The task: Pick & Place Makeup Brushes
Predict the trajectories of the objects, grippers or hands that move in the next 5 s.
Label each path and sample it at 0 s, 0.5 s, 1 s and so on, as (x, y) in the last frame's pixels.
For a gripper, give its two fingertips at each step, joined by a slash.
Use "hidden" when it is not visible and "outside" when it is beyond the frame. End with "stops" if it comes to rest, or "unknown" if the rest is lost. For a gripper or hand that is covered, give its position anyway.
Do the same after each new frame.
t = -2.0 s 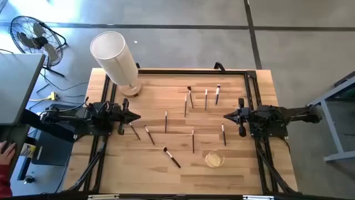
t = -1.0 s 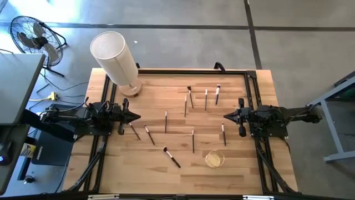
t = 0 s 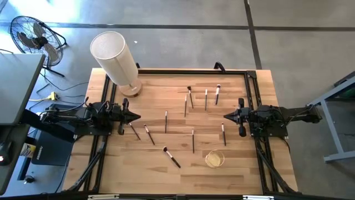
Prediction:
robot's left gripper: (141, 118)/(141, 118) (141, 118)/(141, 118) (141, 118)/(141, 118) (143, 109)/(143, 109) (161, 106)/(161, 106) (145, 120)/(146, 120) (140, 123)/(143, 123) (142, 123)/(146, 122) (143, 125)/(147, 124) (146, 123)/(146, 123) (156, 117)/(156, 117)

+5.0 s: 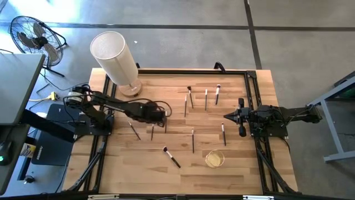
slim black makeup brush: (153, 131) (184, 110) (211, 135) (215, 144) (219, 154) (219, 153) (219, 154) (216, 157) stops
robot's left gripper: (156, 117)/(156, 117) (190, 104)/(190, 104) (215, 131)/(215, 131) (229, 151)/(229, 151) (226, 150)/(226, 151) (225, 151)/(225, 151) (223, 152)/(223, 153) (220, 154)/(220, 156) (224, 146)/(223, 154) (210, 129)/(211, 134) (202, 128)/(202, 128)

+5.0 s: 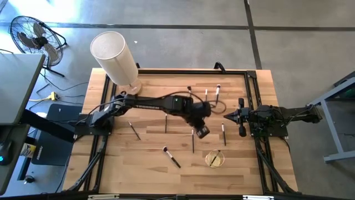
thick black makeup brush: (217, 94) (217, 94) (217, 94) (217, 94) (217, 94) (217, 94) (217, 94) (217, 96) (216, 99) (215, 103) (216, 129)
robot's left gripper: (202, 128)/(202, 128) (192, 134)/(192, 134) (169, 129)/(169, 129) (148, 127)/(148, 127) (148, 126)/(148, 126) (148, 127)/(148, 127) (149, 126)/(149, 126) (148, 125)/(148, 125) (148, 125)/(148, 125) (151, 125)/(151, 125) (157, 126)/(157, 126)
robot's right gripper: (224, 117)/(224, 117) (224, 117)/(224, 117) (224, 114)/(224, 114) (215, 96)/(215, 96) (215, 76)/(215, 76) (221, 81)/(225, 81) (219, 82)/(223, 82) (218, 86)/(222, 86) (215, 92)/(216, 92) (209, 91)/(209, 91) (212, 119)/(212, 119)

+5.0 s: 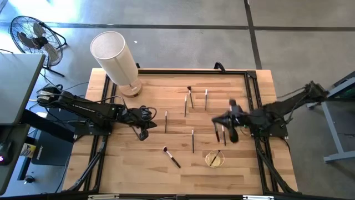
thick black makeup brush: (216, 131) (215, 149) (213, 158) stops
thin black makeup brush: (166, 122) (166, 122) (166, 122) (166, 122) (166, 122) (166, 122) (166, 122) (166, 122) (165, 122) (170, 122) (198, 126)
robot's left gripper: (157, 126)/(157, 126) (159, 128)/(159, 128) (159, 128)/(159, 128) (163, 108)/(164, 110) (169, 98)/(173, 102) (165, 106)/(171, 108) (164, 109)/(170, 111) (164, 109)/(169, 110) (165, 110)/(165, 110) (175, 111)/(175, 111) (204, 117)/(204, 117)
robot's right gripper: (213, 122)/(213, 122) (212, 145)/(212, 145) (211, 148)/(211, 144) (214, 126)/(215, 122) (212, 110)/(212, 110) (214, 111)/(214, 111) (214, 113)/(214, 113) (214, 113)/(214, 112) (214, 113)/(214, 113) (218, 115)/(218, 115) (222, 121)/(222, 121)

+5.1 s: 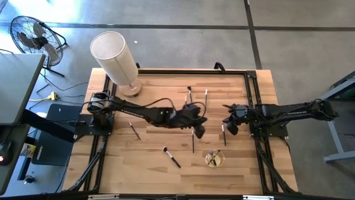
thin black makeup brush: (201, 127) (214, 137) (213, 145) (214, 153) (213, 156) stops
robot's left gripper: (208, 118)/(208, 118) (218, 128)/(218, 128) (219, 141)/(219, 141) (221, 147)/(221, 147) (220, 147)/(220, 150) (213, 120)/(215, 124) (188, 119)/(188, 119) (159, 124)/(159, 124) (147, 117)/(147, 117) (145, 120)/(145, 120) (145, 121)/(145, 121)
robot's right gripper: (223, 122)/(223, 122) (221, 123)/(221, 123) (221, 124)/(221, 124) (221, 125)/(221, 125) (221, 125)/(221, 125) (220, 123)/(220, 123) (218, 118)/(218, 118) (215, 110)/(215, 110) (221, 115)/(222, 114) (221, 122)/(227, 120) (221, 124)/(225, 124)

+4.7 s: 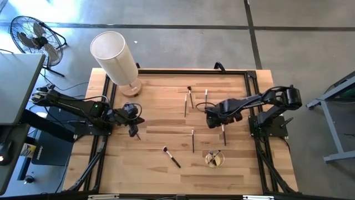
slim black makeup brush: (224, 134) (225, 134) (221, 129) (218, 134) (216, 147) (215, 156) stops
robot's left gripper: (144, 120)/(144, 120) (145, 121)/(145, 121) (144, 121)/(144, 121) (146, 121)/(146, 121) (146, 122)/(146, 122) (147, 122)/(147, 122) (147, 119)/(147, 119) (145, 108)/(148, 111) (144, 102)/(148, 105) (155, 107)/(161, 109) (133, 121)/(139, 120)
robot's right gripper: (220, 123)/(225, 122) (222, 125)/(223, 124) (217, 118)/(217, 118) (216, 119)/(216, 119) (218, 143)/(218, 143) (214, 154)/(214, 153) (217, 147)/(218, 143) (215, 120)/(216, 118) (222, 104)/(224, 103) (221, 94)/(223, 93) (219, 96)/(221, 94)

